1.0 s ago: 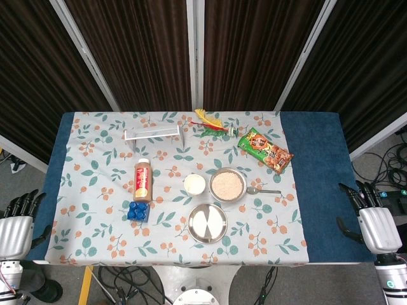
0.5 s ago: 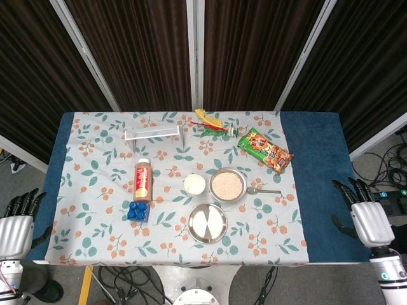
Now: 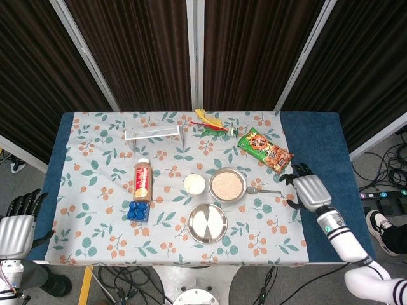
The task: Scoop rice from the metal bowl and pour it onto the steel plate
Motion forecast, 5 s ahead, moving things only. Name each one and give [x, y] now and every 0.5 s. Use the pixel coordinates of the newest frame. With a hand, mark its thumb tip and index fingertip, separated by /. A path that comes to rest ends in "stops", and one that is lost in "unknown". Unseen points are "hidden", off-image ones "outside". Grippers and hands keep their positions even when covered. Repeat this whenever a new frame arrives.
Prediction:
metal spoon: [263, 191] [263, 191] [263, 191] [262, 191] [269, 188] [262, 177] [242, 177] [230, 180] [230, 181] [233, 176] [226, 170]
left robot hand: [53, 231]/[48, 193] [54, 230]/[49, 192] [54, 231]/[48, 193] [53, 231]/[47, 194] [52, 232]/[46, 194] [51, 231]/[45, 193] [50, 231]/[42, 194] [46, 234]/[39, 197] [47, 234]/[39, 196] [48, 232]/[40, 194] [48, 230]/[41, 193]
right robot hand: [287, 201]/[280, 180] [273, 196]/[269, 185] [270, 195]/[267, 186] [268, 195]/[264, 188] [276, 190]/[272, 185] [268, 176]/[263, 170] [245, 172]/[238, 161] [233, 173]/[225, 165] [234, 176]/[226, 166] [239, 173]/[232, 164] [232, 167]/[225, 158]

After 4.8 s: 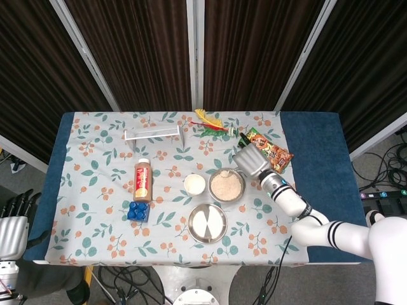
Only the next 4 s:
metal spoon: [235, 169] [213, 170] [205, 171] [199, 172] [196, 172] [201, 177] [207, 204] [208, 220] [207, 219]
right robot hand: [241, 166]/[235, 158] [218, 167]/[211, 159] [211, 164]/[205, 158] [206, 164]/[201, 159] [203, 166]/[199, 161] [205, 173]/[199, 168] [209, 200]/[199, 194] [208, 218]/[197, 211] [238, 205]/[225, 189]

